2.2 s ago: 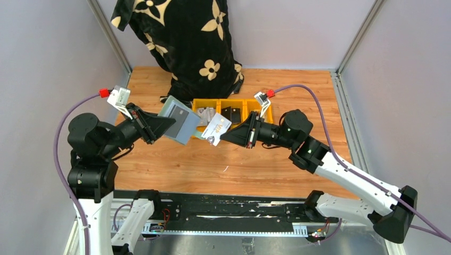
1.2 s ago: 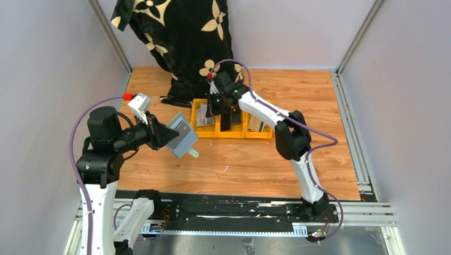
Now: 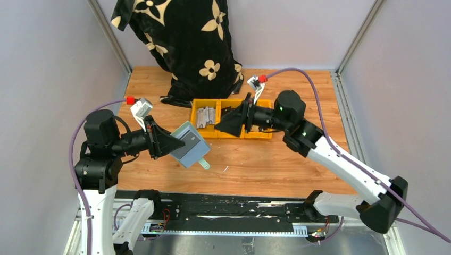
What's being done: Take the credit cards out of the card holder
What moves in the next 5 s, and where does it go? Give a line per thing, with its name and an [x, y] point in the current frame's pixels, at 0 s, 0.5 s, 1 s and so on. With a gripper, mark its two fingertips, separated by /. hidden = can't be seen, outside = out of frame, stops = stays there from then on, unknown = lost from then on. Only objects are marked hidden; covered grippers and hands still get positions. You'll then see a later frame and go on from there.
mint green card holder: [189, 144] [191, 148] [193, 150] [195, 152] [195, 153] [193, 154] [195, 157] stops
black credit card: [185, 144] [187, 148] [187, 148] [188, 148] [187, 148] [186, 149] [187, 153] [187, 157] stops
robot's left gripper: [184, 140]/[185, 141] [186, 143]/[186, 144] [185, 144]/[186, 145] [184, 144]/[186, 149] [175, 132]/[179, 136] [177, 133]/[183, 139] [186, 138]/[188, 146] [186, 149]/[187, 157] [178, 139]/[182, 145] [183, 148]/[186, 160] [183, 153]/[184, 156]
robot's right gripper: [215, 125]/[221, 118] [199, 158]/[203, 145] [199, 152]/[199, 151] [199, 150]/[199, 150] [199, 153]/[199, 153] [200, 157]/[200, 157] [203, 160]/[203, 160] stops

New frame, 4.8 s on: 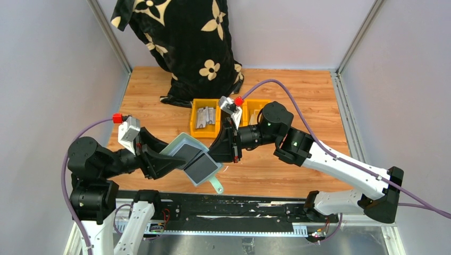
mint green card holder: [191, 158] [192, 158] [192, 154] [194, 152] [196, 156] [197, 160] [195, 157] [193, 153] [194, 151] [193, 147] [193, 146]
robot's left gripper: [183, 150]/[185, 159] [184, 156]/[184, 156] [183, 152]/[183, 152] [185, 151]/[185, 151] [187, 153]/[188, 160] [189, 166]/[189, 168] [189, 153]/[189, 154] [189, 153]/[189, 158] [189, 159]/[189, 159] [188, 147]/[188, 147] [189, 148]/[189, 148]
robot's right gripper: [201, 160]/[201, 160] [202, 164]/[201, 158] [212, 153]/[212, 138] [197, 146]/[196, 139] [195, 147]/[195, 147] [192, 157]/[192, 157] [204, 161]/[205, 154] [205, 155]/[205, 154] [207, 158]/[208, 155] [219, 143]/[222, 134] [196, 155]/[198, 148]

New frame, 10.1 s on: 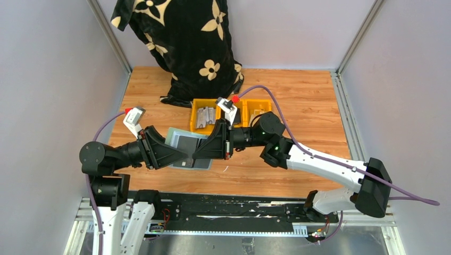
robot's right gripper: [192, 155]/[192, 155] [199, 159]/[199, 159] [200, 161]/[199, 158] [195, 159]/[194, 155] [189, 154]/[189, 154] [194, 157]/[194, 157] [199, 158]/[199, 158] [202, 156]/[202, 156] [190, 157]/[190, 157] [192, 155]/[192, 155] [192, 155]/[192, 153]

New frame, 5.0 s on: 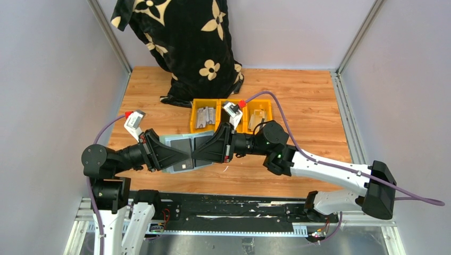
black credit card: [182, 154] [181, 155] [184, 155] [185, 155] [184, 154] [183, 155] [187, 156] [191, 157] stops
robot's right gripper: [192, 155]/[192, 153] [186, 153]/[186, 152] [191, 153]/[191, 150] [196, 158]/[197, 155] [194, 158]/[195, 156] [190, 159]/[190, 158] [195, 159]/[195, 159] [203, 154]/[203, 154] [197, 159]/[197, 158] [199, 154]/[199, 154] [203, 150]/[203, 150]

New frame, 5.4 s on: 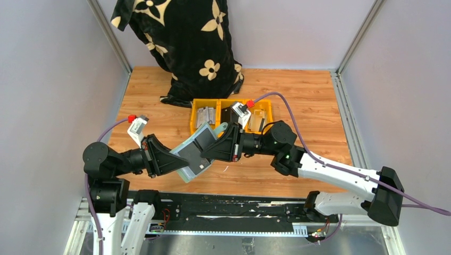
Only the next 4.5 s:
black credit card: [194, 158] [194, 161] [196, 160] [197, 157] [199, 156] [200, 157] [207, 154] [215, 150] [225, 141] [233, 130]
robot's left gripper: [189, 161]/[189, 161] [188, 165]/[188, 165] [189, 161]/[189, 163] [188, 162]/[188, 162] [188, 159]/[188, 159] [188, 156]/[188, 157] [188, 156]/[188, 156] [187, 152]/[187, 152] stops
robot's right gripper: [201, 154]/[201, 153] [197, 152]/[197, 152] [200, 150]/[200, 150] [202, 146]/[202, 146] [206, 147]/[206, 147] [208, 149]/[208, 149] [212, 150]/[212, 150] [224, 142]/[224, 142] [233, 135]/[233, 135] [249, 113]/[249, 113]

